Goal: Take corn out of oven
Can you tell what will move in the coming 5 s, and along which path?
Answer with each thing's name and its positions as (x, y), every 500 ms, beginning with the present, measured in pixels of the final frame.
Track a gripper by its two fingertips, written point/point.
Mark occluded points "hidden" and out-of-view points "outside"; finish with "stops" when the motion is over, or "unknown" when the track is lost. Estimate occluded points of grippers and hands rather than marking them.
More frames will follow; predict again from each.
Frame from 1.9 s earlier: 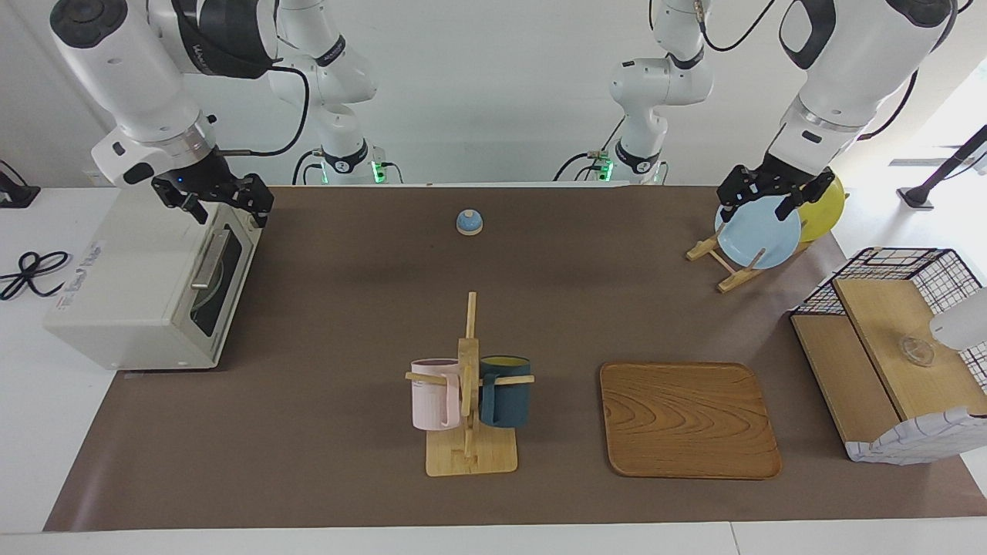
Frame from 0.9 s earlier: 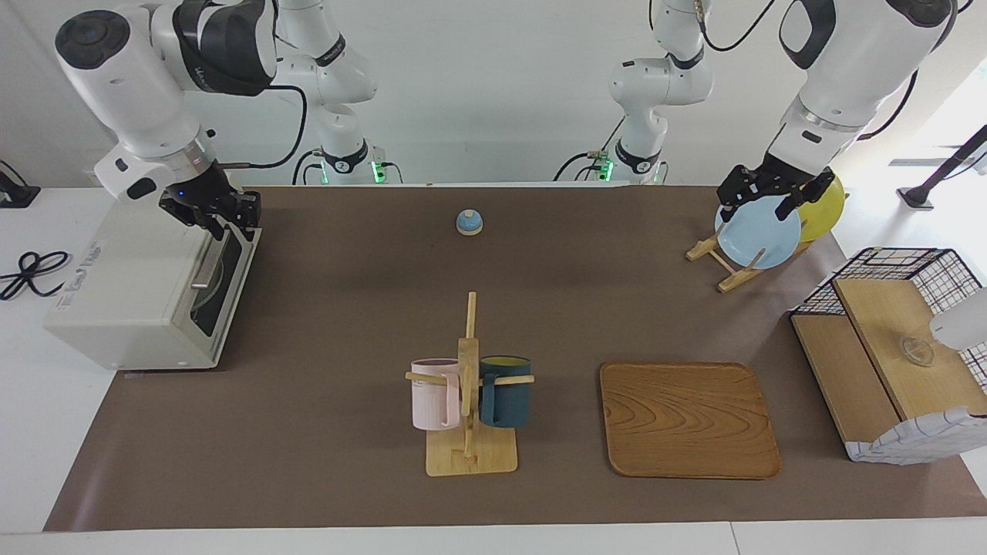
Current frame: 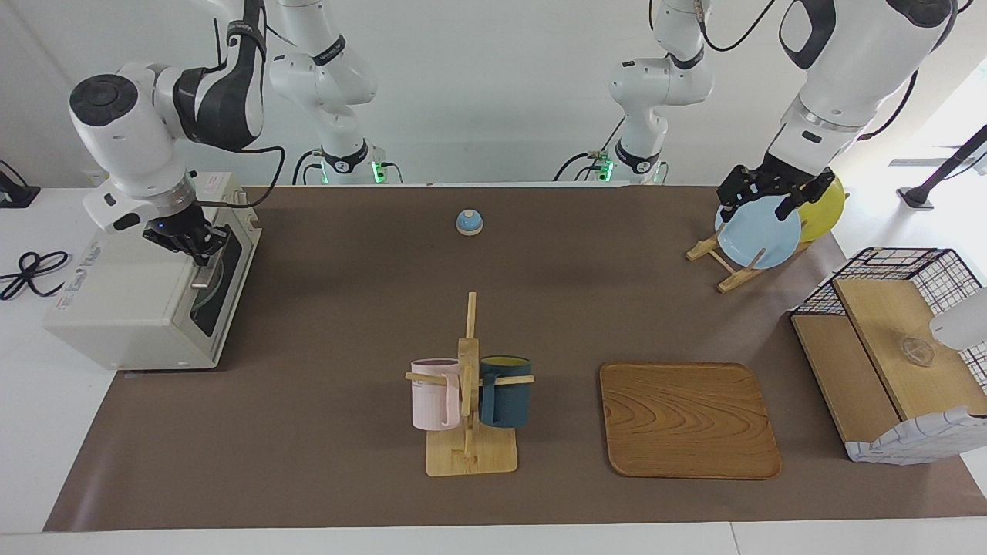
toaster oven door: (219, 282) (219, 282) (220, 282) (229, 283) (247, 287) (265, 297) (268, 302) stops
light green plate: hidden hidden hidden hidden (198, 280) (208, 279) (214, 281) stops
yellow corn cob: hidden hidden hidden hidden (194, 279) (207, 278) (214, 279) stops
robot's right gripper: (202, 262)/(203, 262) (202, 262)/(202, 262) (203, 262)/(204, 262) (228, 266)/(229, 266) (275, 286)/(275, 286) (300, 305)/(300, 305) (309, 315)/(309, 315) (313, 319)/(313, 319) (337, 320)/(337, 320) (297, 287)/(308, 289) (258, 276)/(279, 281)

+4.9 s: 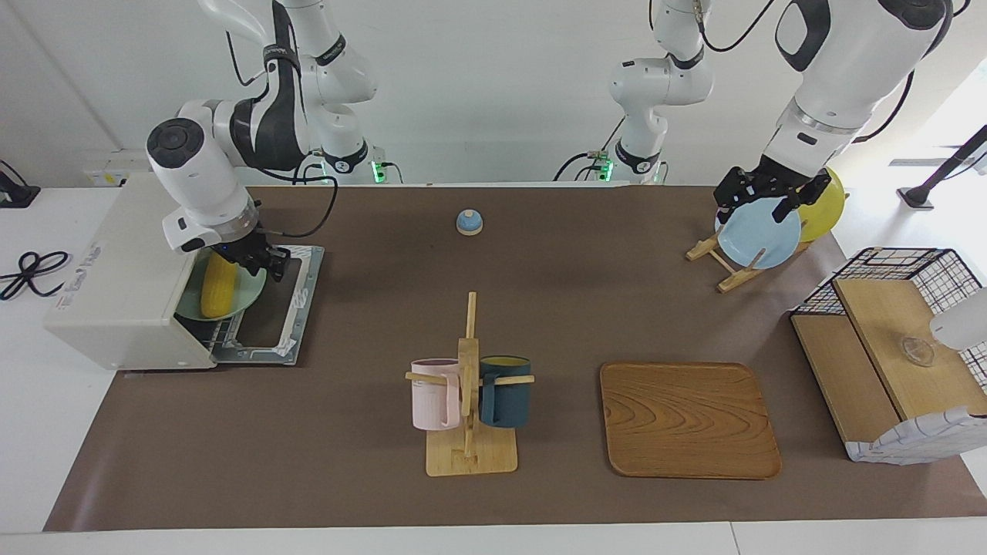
light green plate: (220, 282) (220, 282) (220, 283) (220, 283) (225, 284) (286, 284) (384, 287) (442, 305) (463, 304) stops
yellow corn cob: (219, 281) (219, 281) (220, 281) (222, 282) (226, 281) (275, 281) (371, 284) (429, 300) (451, 299) (465, 303) (460, 305)
robot's left gripper: (726, 220)/(777, 218) (725, 220)/(777, 218) (725, 220)/(777, 218) (724, 220)/(776, 218) (725, 221)/(776, 219) (725, 221)/(777, 219) (727, 222)/(778, 220) (725, 226)/(776, 223) (724, 225)/(774, 223) (721, 228)/(771, 226) (668, 233)/(718, 235)
robot's right gripper: (256, 273)/(279, 278) (252, 282)/(273, 285) (252, 284)/(269, 287) (259, 288)/(270, 290) (267, 285)/(270, 285) (327, 275)/(328, 275) (426, 286)/(427, 286) (490, 310)/(491, 311) (502, 306)/(503, 306) (493, 315)/(506, 317) (411, 310)/(412, 310)

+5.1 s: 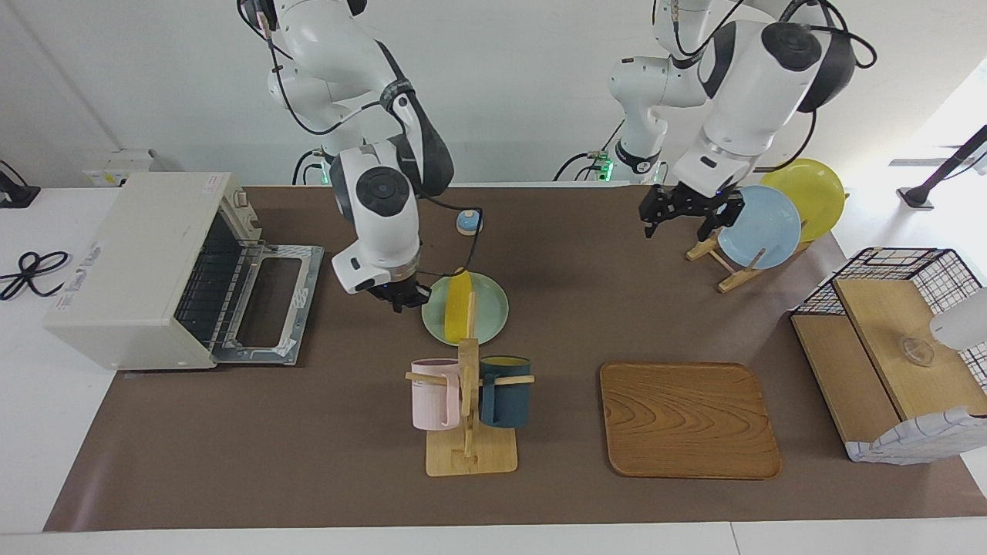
toaster oven door: (270, 304) (270, 304) (270, 304) (270, 304) (264, 296) (233, 286) (219, 282) stops
yellow corn cob: (458, 305) (458, 305) (458, 305) (456, 305) (455, 305) (455, 306) (465, 313) (564, 326) (669, 362) (697, 423) (702, 436)
robot's left gripper: (651, 235)/(700, 238) (530, 239)/(575, 243) (465, 262)/(507, 269) (436, 291)/(477, 299) (433, 296)/(472, 304) (439, 299)/(470, 306) (450, 306)/(473, 311) (546, 311)/(572, 312) (653, 356)/(678, 354) (682, 424)/(706, 420) (683, 433)/(708, 431)
robot's right gripper: (396, 310)/(397, 310) (333, 321)/(333, 321) (328, 321)/(329, 322) (314, 316)/(314, 316) (300, 303)/(301, 303) (227, 268)/(227, 268) (205, 261)/(206, 261) (214, 234)/(214, 234) (234, 219)/(245, 220) (223, 215)/(261, 218) (220, 211)/(274, 213)

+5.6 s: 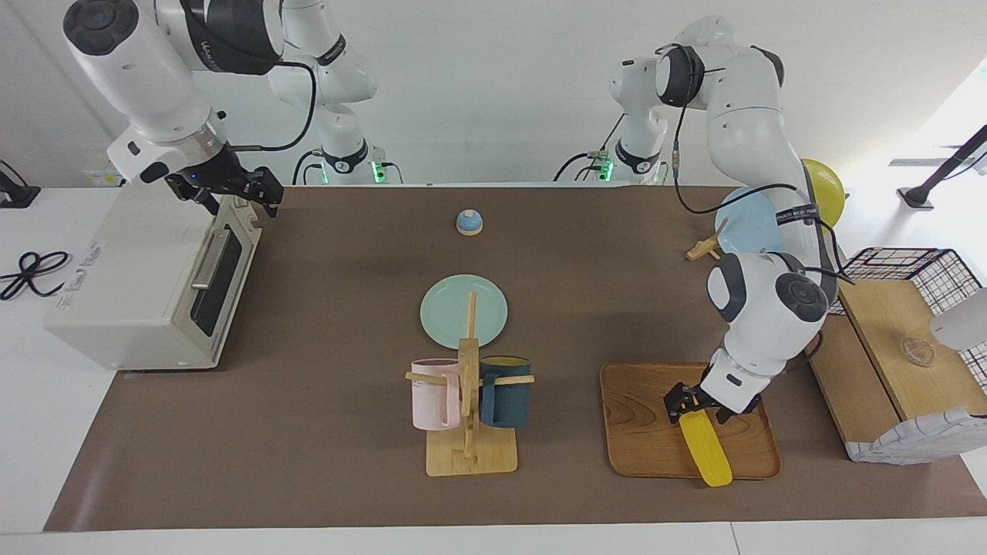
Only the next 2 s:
robot's left gripper: (677, 423)/(718, 423) (701, 371)/(750, 371) (733, 254)/(787, 255) (728, 185)/(781, 184) (723, 188)/(774, 187)

